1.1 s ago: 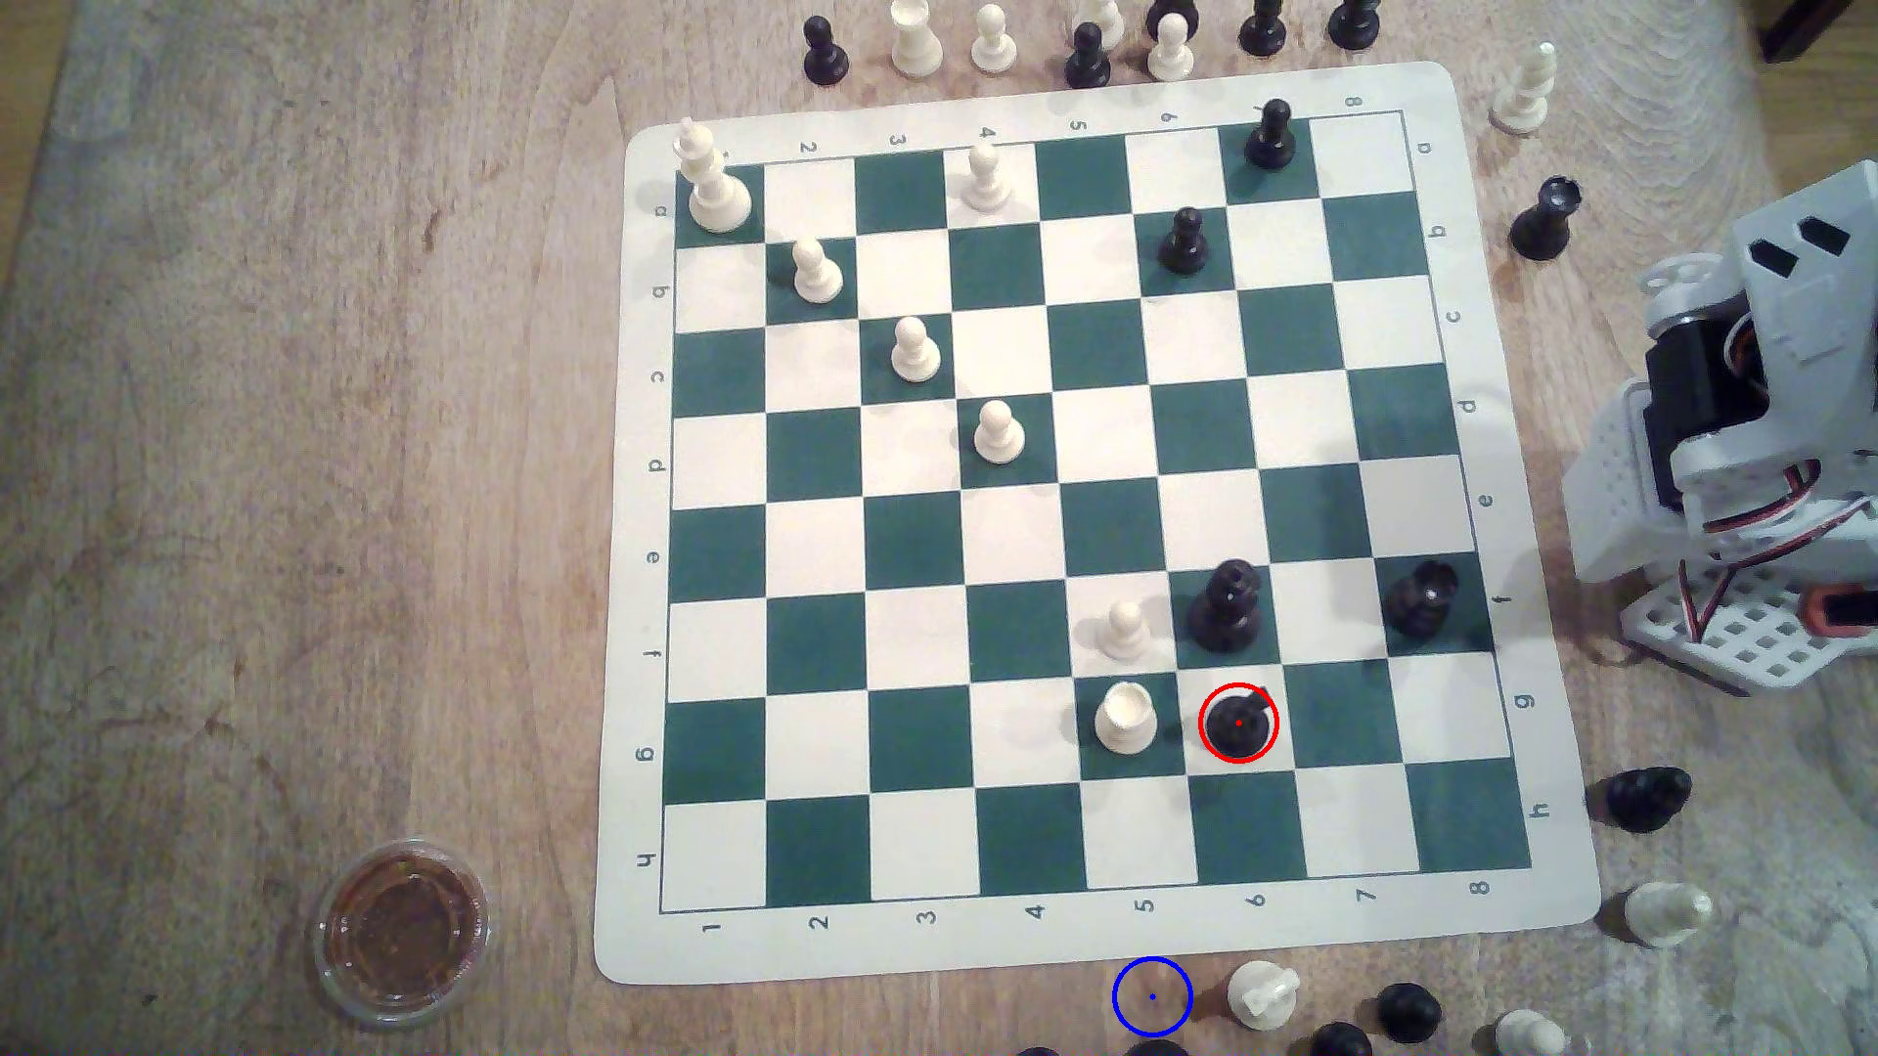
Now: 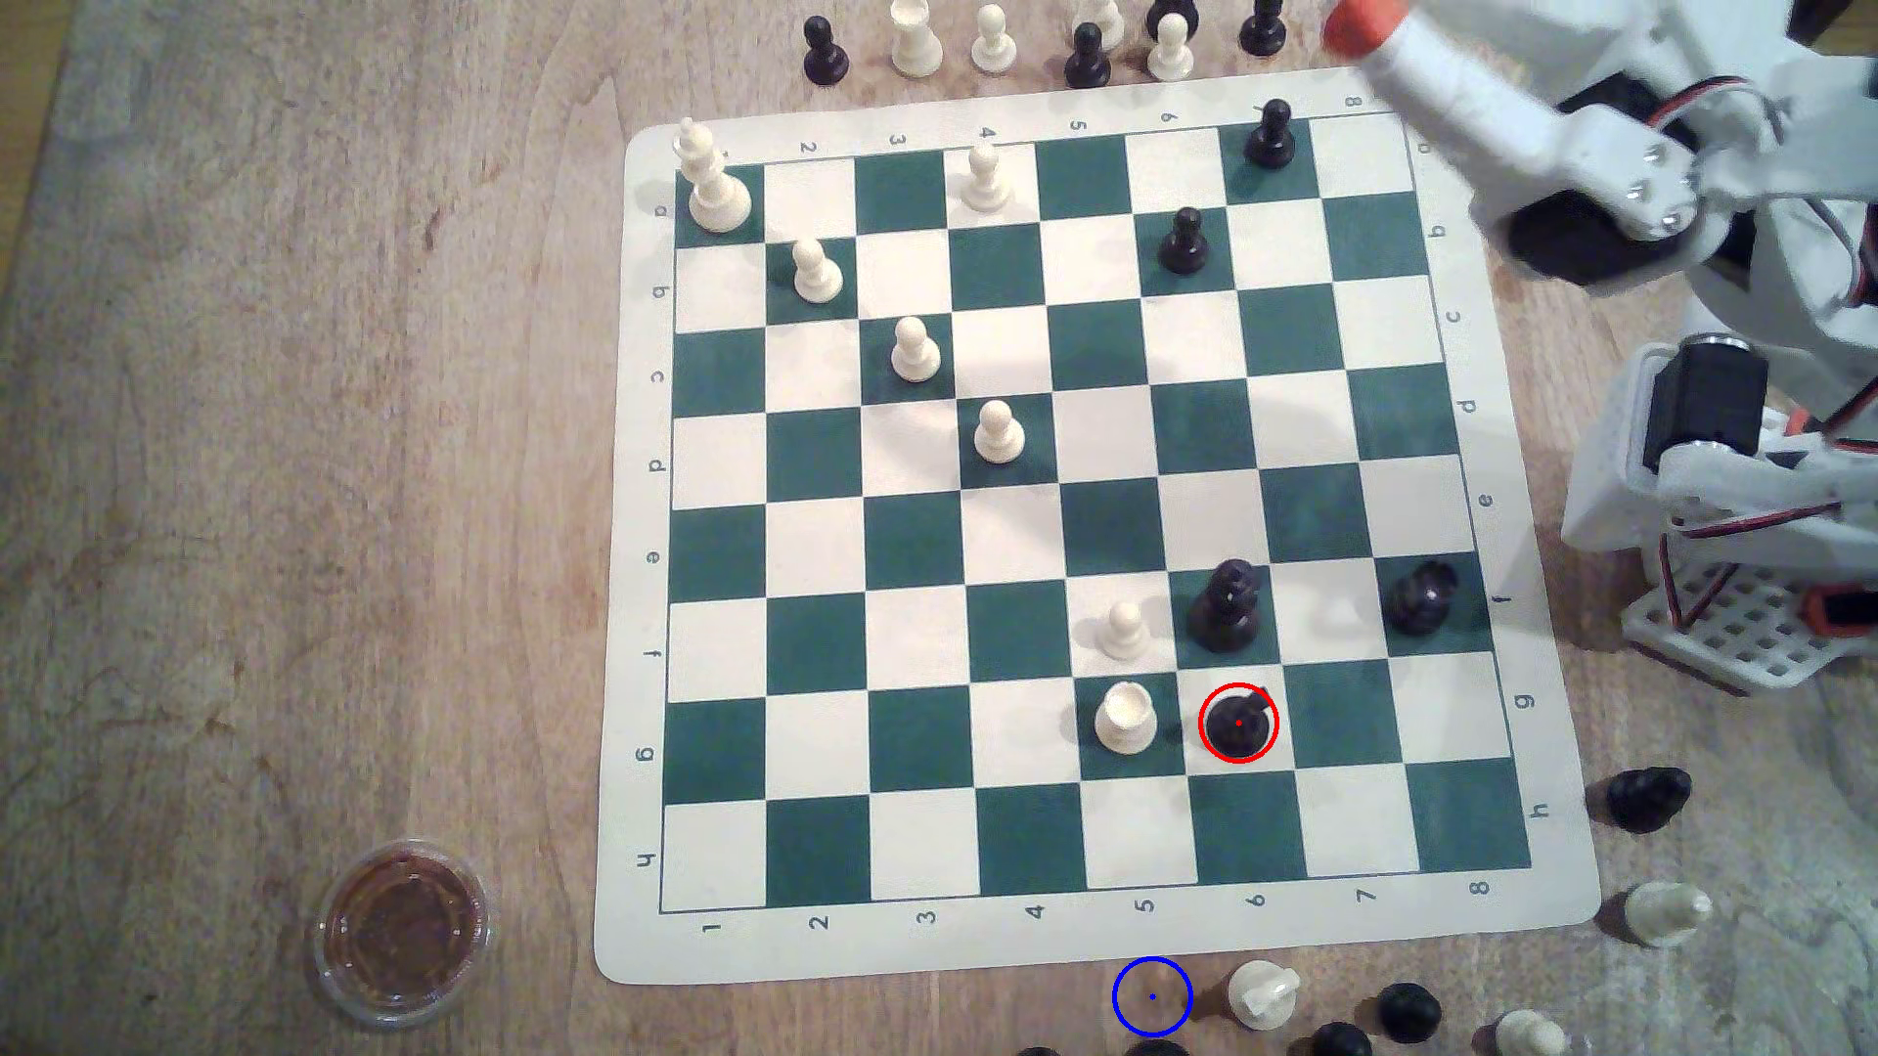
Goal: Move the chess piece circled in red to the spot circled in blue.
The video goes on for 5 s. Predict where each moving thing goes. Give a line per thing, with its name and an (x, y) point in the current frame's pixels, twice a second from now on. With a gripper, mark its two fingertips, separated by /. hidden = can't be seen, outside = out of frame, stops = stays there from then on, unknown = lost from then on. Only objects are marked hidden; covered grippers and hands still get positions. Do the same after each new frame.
gripper: outside (1328, 453)/(1334, 469) (1399, 559)/(1411, 578) (1369, 628)/(1389, 656) (1318, 662)/(1339, 693) (1297, 678)/(1317, 706) (1257, 684)/(1274, 711) (1233, 720)/(1250, 747) (1240, 720)/(1252, 738) (1262, 716)/(1267, 723) (1247, 752)/(1253, 759)

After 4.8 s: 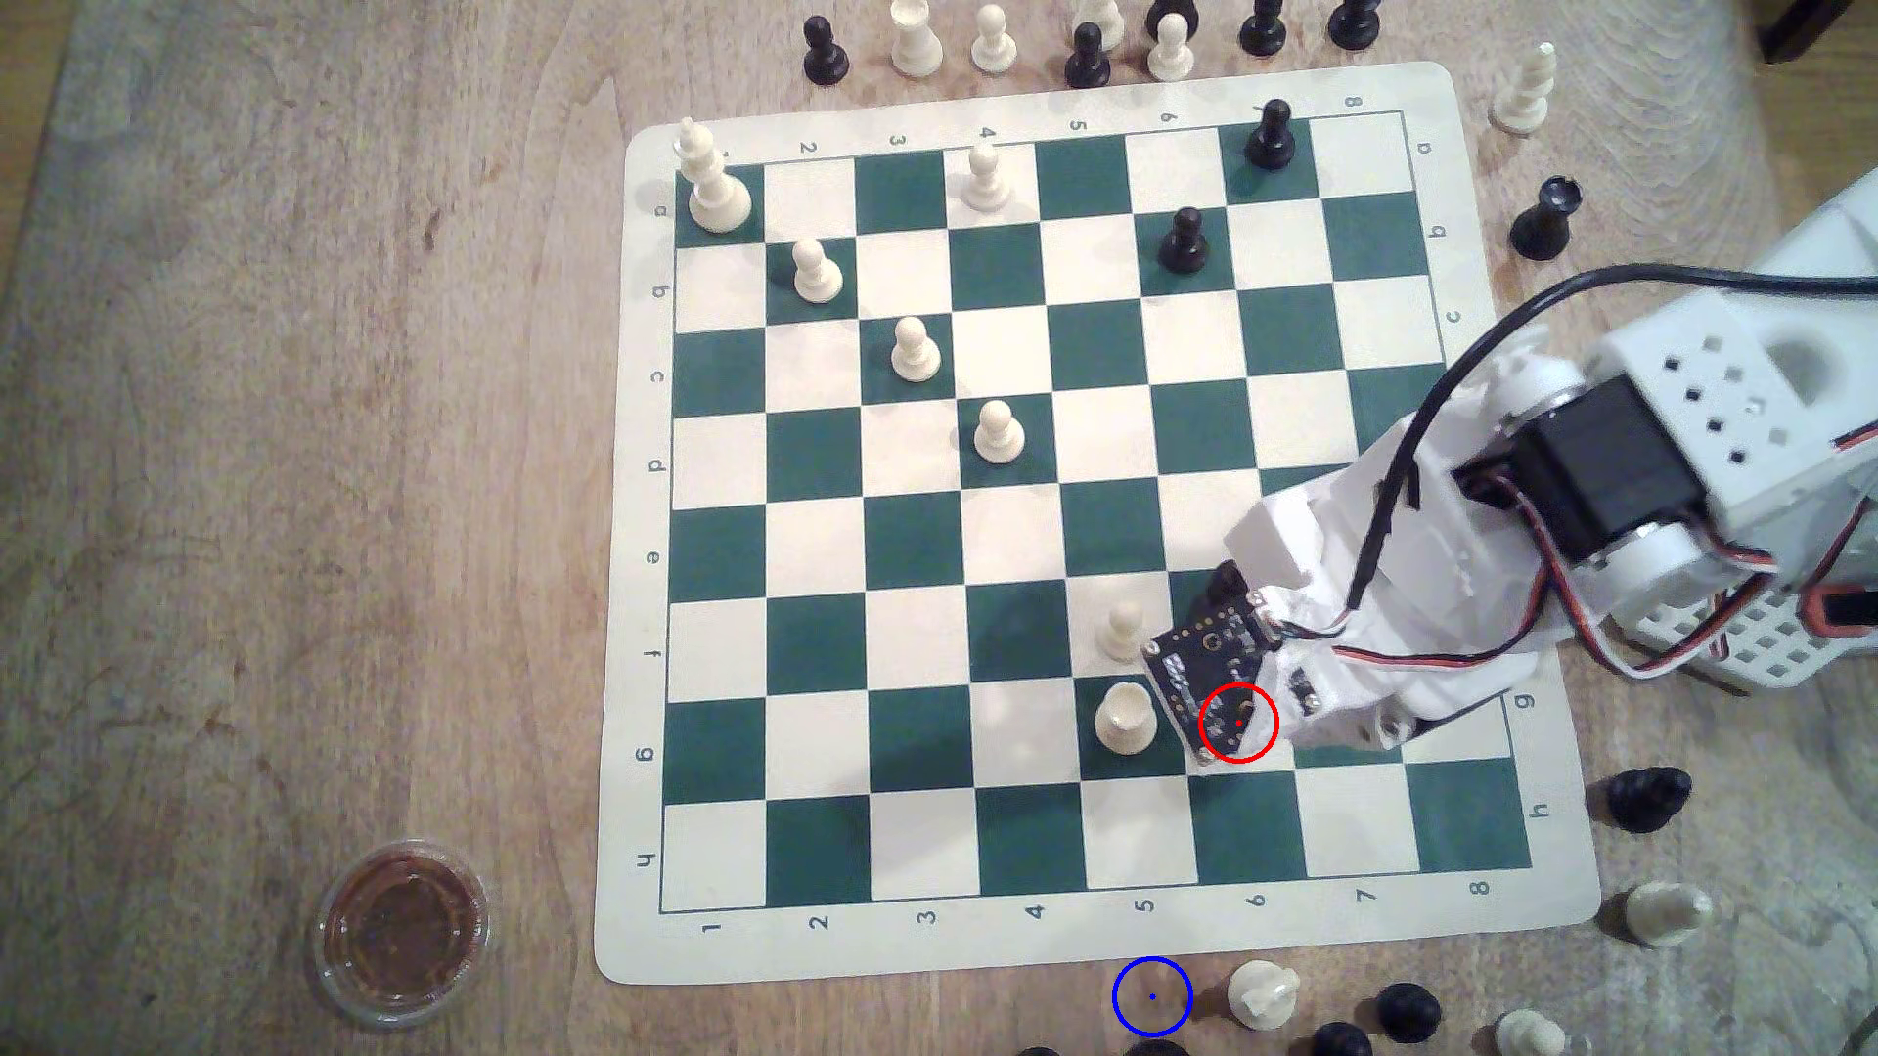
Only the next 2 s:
gripper: (1256, 698)/(1262, 706) (1215, 883)/(1221, 890) (1168, 945)/(1175, 952) (1170, 973)/(1176, 979) (1172, 1003)/(1179, 1010)

